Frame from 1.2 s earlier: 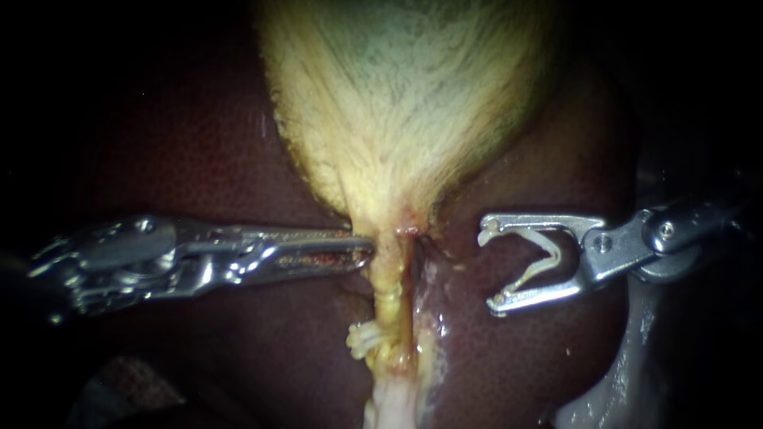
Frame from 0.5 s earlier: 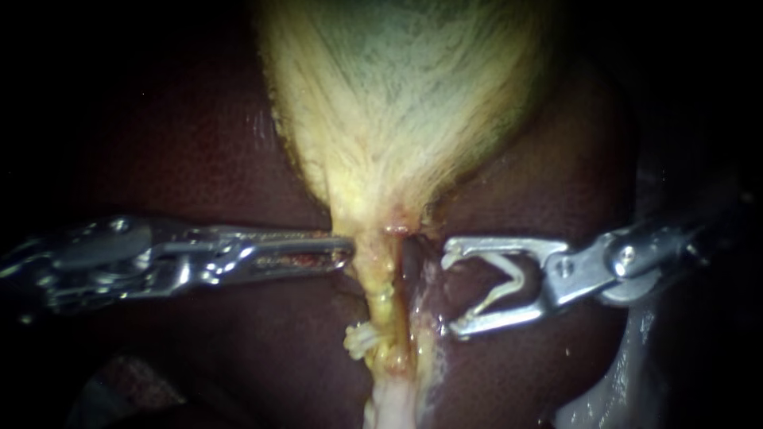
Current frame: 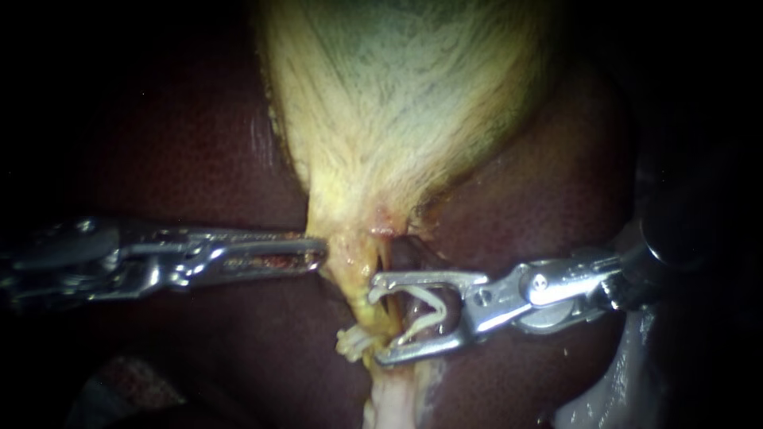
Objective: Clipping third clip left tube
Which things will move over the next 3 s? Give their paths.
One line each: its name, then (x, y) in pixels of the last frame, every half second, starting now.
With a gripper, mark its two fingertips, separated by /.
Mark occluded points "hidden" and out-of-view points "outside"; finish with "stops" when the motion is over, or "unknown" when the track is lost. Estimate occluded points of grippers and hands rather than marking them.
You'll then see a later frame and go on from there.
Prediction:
white surgical clip: (409, 319) (405, 307) (376, 323) (363, 336) (364, 314) (362, 302) (360, 294)
left gripper: (327, 248)/(325, 259) (325, 250)/(324, 261) (332, 249)/(331, 259) (338, 246)/(337, 257) stops
right gripper: (373, 280)/(379, 360) (371, 271)/(376, 343) (349, 287)/(346, 360) (330, 306)/(338, 377) (328, 283)/(335, 348) (325, 285)/(328, 325) (323, 286)/(324, 311)

